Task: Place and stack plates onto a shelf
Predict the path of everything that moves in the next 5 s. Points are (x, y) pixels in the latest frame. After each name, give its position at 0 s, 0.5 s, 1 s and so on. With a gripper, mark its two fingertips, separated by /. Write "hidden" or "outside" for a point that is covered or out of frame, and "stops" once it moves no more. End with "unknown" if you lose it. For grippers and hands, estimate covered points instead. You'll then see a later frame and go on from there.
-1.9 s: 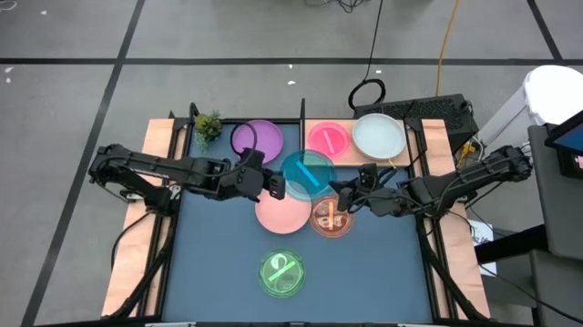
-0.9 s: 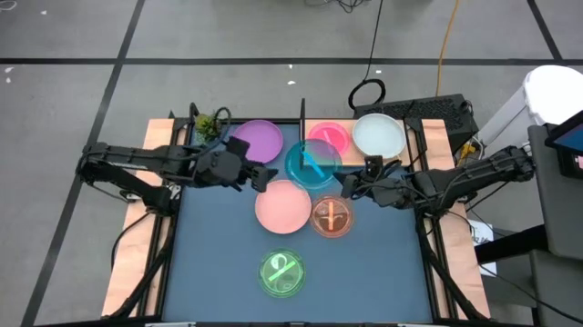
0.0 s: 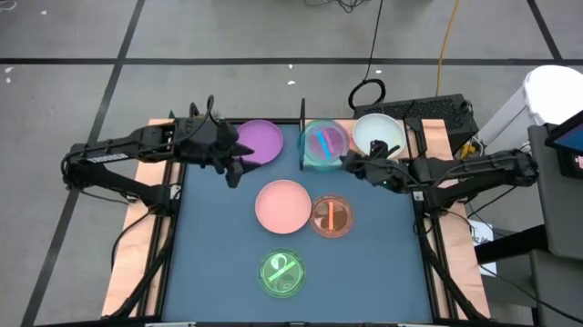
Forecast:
translucent blue plate: (324, 145) (335, 137) (339, 134) (334, 135) (331, 137) stops
robot's left gripper: (255, 153)/(261, 165) (255, 161)/(260, 170) (253, 150)/(259, 159) (253, 144)/(259, 154) (254, 144)/(259, 154) (254, 144)/(259, 153) (254, 144)/(259, 153) (249, 148)/(255, 157) (247, 154)/(253, 163) (246, 164)/(253, 172) (245, 180)/(255, 185)
robot's right gripper: (340, 158)/(340, 158) (345, 154)/(345, 154) (346, 150)/(346, 150) (339, 153)/(339, 153) (337, 153)/(337, 153) (337, 153)/(337, 153) (336, 152)/(337, 155) (337, 147)/(337, 152) (337, 155)/(338, 159) (333, 178)/(334, 181) (333, 180)/(335, 183)

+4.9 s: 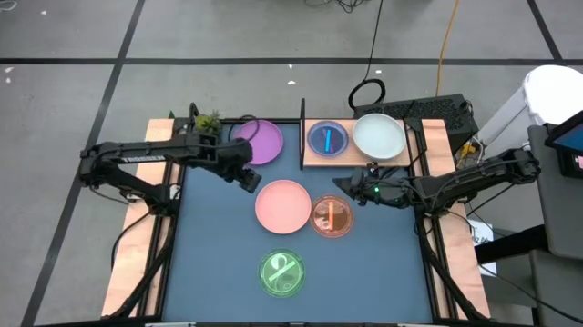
large light pink plate: (283, 206) (283, 206) (283, 206) (283, 206) (285, 210) (285, 205) (280, 197) (275, 186) (271, 168) stops
robot's left gripper: (245, 177)/(254, 182) (252, 187)/(261, 194) (254, 189)/(262, 197) (254, 196)/(262, 202) (264, 201)/(265, 202) (262, 193)/(263, 193) (257, 186)/(257, 186) (250, 177)/(251, 177) (246, 159)/(247, 159) stops
robot's right gripper: (333, 180)/(334, 183) (334, 181)/(335, 184) (334, 187)/(335, 189) (334, 189)/(336, 191) (334, 189)/(336, 191) (333, 188)/(335, 191) (332, 184)/(332, 187) (330, 171)/(332, 174) (315, 169)/(318, 170) (309, 171)/(313, 172) (301, 171)/(307, 172)

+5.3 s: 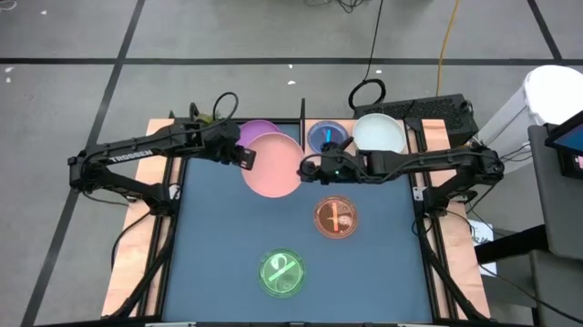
large light pink plate: (273, 165) (277, 166) (279, 166) (280, 171) (295, 171) (322, 161) (339, 149) (350, 132) (364, 113) (376, 106) (389, 104)
robot's left gripper: (248, 156)/(248, 156) (250, 159)/(251, 159) (253, 161)/(256, 161) (253, 155)/(262, 158) (240, 139)/(251, 142) (237, 136)/(249, 140) (237, 138)/(249, 143) (236, 139)/(248, 144) (236, 139)/(248, 144) (234, 134)/(246, 138) (232, 130)/(245, 134)
robot's right gripper: (298, 171)/(307, 172) (303, 165)/(304, 165) (306, 166)/(306, 166) (306, 169)/(306, 169) (315, 171)/(315, 171) (348, 161)/(348, 161) (365, 160)/(365, 160) (360, 154)/(360, 154) (372, 137)/(372, 137) (389, 127)/(389, 127) (378, 141)/(378, 141)

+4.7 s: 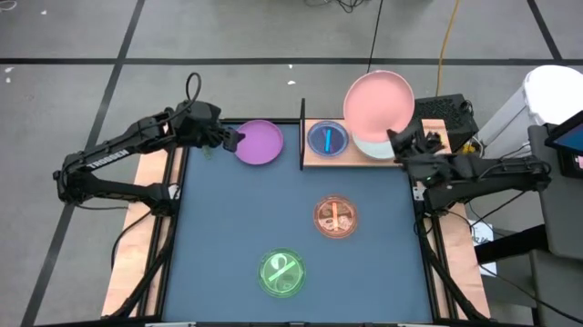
large light pink plate: (379, 106) (396, 102) (415, 87) (417, 74) (387, 80) (372, 80) (347, 104) (310, 144) (310, 146) (332, 133) (355, 130)
robot's left gripper: (233, 132)/(245, 136) (232, 130)/(245, 134) (234, 130)/(246, 133) (243, 130)/(255, 133) (245, 128)/(257, 132) (247, 131)/(258, 134) (248, 128)/(259, 132) (248, 128)/(259, 131) (251, 134)/(261, 138) stops
robot's right gripper: (387, 132)/(387, 132) (377, 141)/(377, 141) (408, 117)/(408, 117) (421, 105)/(421, 105) (393, 116)/(393, 116) (401, 101)/(401, 101) (382, 110)/(382, 110) (337, 134)/(337, 134) (341, 141)/(341, 141) (366, 138)/(366, 138) (389, 136)/(389, 136)

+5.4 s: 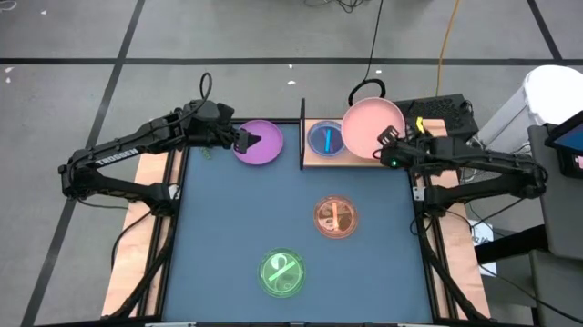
robot's left gripper: (251, 134)/(261, 139) (251, 135)/(261, 139) (252, 135)/(261, 139) (252, 136)/(262, 140) (252, 136)/(261, 139) (251, 139)/(261, 143) (251, 144)/(261, 149) stops
robot's right gripper: (390, 146)/(390, 146) (387, 151)/(387, 151) (390, 148)/(390, 148) (386, 149)/(386, 150) (384, 150)/(385, 153) (387, 148)/(389, 154) (378, 153)/(379, 155) (365, 156)/(365, 157) (354, 156)/(354, 156) (358, 152)/(358, 152) (358, 153)/(358, 153)

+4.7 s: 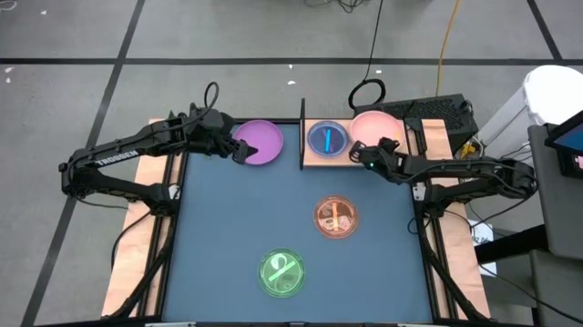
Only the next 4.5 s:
robot's left gripper: (247, 146)/(258, 151) (247, 145)/(258, 151) (247, 145)/(258, 151) (246, 146)/(257, 152) (246, 146)/(257, 152) (242, 148)/(253, 156) (245, 158)/(254, 168) (251, 188)/(257, 202) (264, 229)/(264, 247) (272, 256)/(272, 276)
robot's right gripper: (360, 151)/(360, 151) (351, 149)/(351, 149) (380, 142)/(380, 142) (382, 147)/(382, 147) (381, 146)/(381, 146) (371, 135)/(371, 135) (352, 140)/(352, 140) (330, 192)/(330, 192) (343, 227)/(343, 227) (352, 241)/(352, 236)

